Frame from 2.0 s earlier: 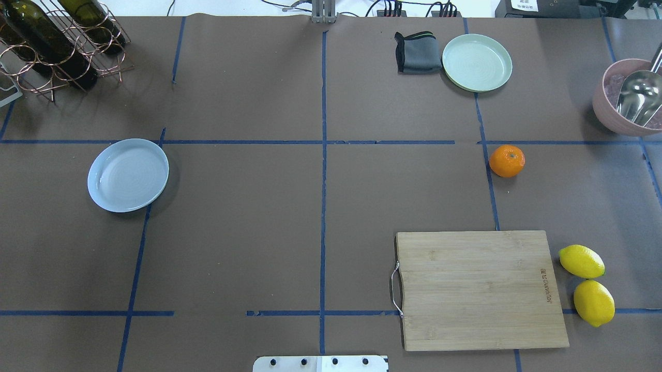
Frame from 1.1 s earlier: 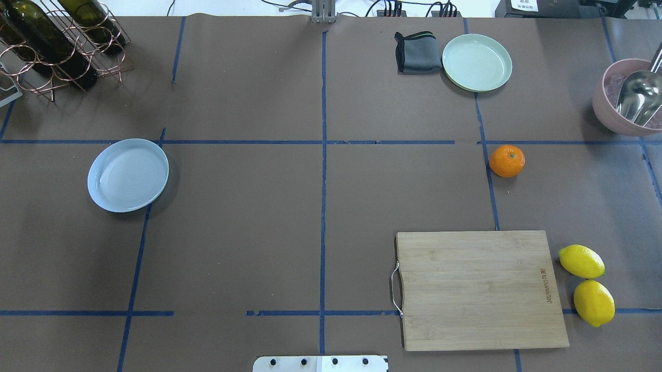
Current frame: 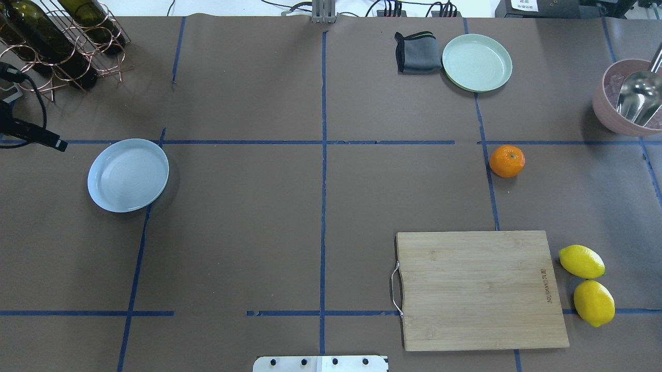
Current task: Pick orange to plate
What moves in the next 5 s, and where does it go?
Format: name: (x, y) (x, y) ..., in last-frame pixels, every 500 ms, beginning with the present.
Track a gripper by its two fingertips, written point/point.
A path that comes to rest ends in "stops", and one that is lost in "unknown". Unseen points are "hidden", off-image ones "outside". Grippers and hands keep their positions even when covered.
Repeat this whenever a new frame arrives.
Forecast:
light blue plate: (128, 176) (128, 176) (128, 176) (129, 176) (136, 178) (163, 159) (190, 140) (235, 141) (297, 160) (323, 169) (325, 172)
robot's left gripper: (36, 139)/(66, 148) (68, 156)/(101, 162) (90, 170)/(112, 173) (97, 174)/(110, 176) (105, 173)/(106, 173) (98, 158)/(99, 158) (170, 140)/(171, 140) (262, 172)/(263, 171) (284, 178)/(285, 177) (285, 180)/(296, 175) (262, 171)/(295, 159)
robot's right gripper: outside outside outside outside outside (648, 102)/outside (592, 114)/(631, 117) (541, 132)/(579, 135) (531, 141)/(569, 143) (521, 149)/(559, 150) (504, 146)/(542, 146)

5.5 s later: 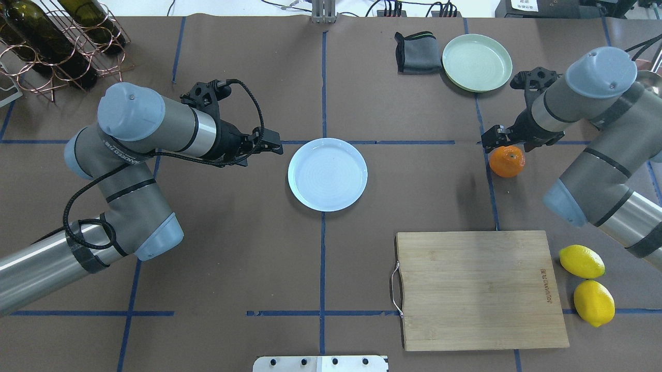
orange: (507, 161) (510, 161) (509, 161) (507, 161) (503, 152) (462, 135) (357, 157) (333, 164) (324, 168) (319, 172) (319, 172)
robot's left gripper: (248, 161)/(280, 150) (246, 159)/(278, 149) (246, 158)/(279, 148) (247, 157)/(279, 146) (224, 140)/(257, 130) (146, 121)/(178, 126) (83, 111)/(116, 118) (65, 112)/(99, 118) (47, 113)/(83, 121) outside/(3, 107) outside
robot's right gripper: (491, 151)/(528, 149) (493, 156)/(529, 153) (496, 158)/(532, 156) (497, 159)/(529, 157) (492, 144)/(521, 143) (430, 130)/(460, 134) (346, 150)/(376, 154) (316, 166)/(346, 168) (323, 152)/(363, 155) (424, 113)/(471, 108) (572, 95)/(619, 83)

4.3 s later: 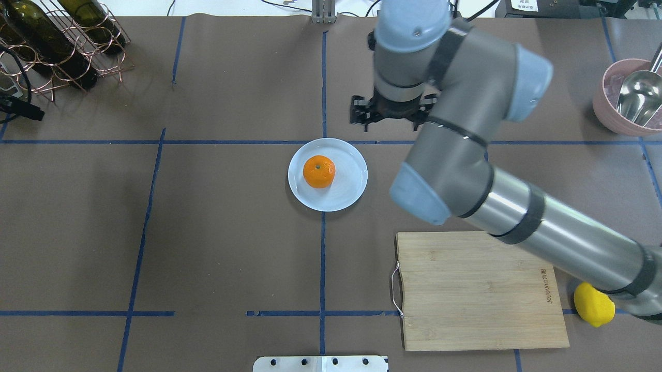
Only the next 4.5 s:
robot's left gripper: outside/(36, 115) outside outside outside outside outside outside outside stops
robot's right gripper: (380, 127)/(425, 125) (528, 95)/(576, 84) (657, 102)/outside outside outside outside stops

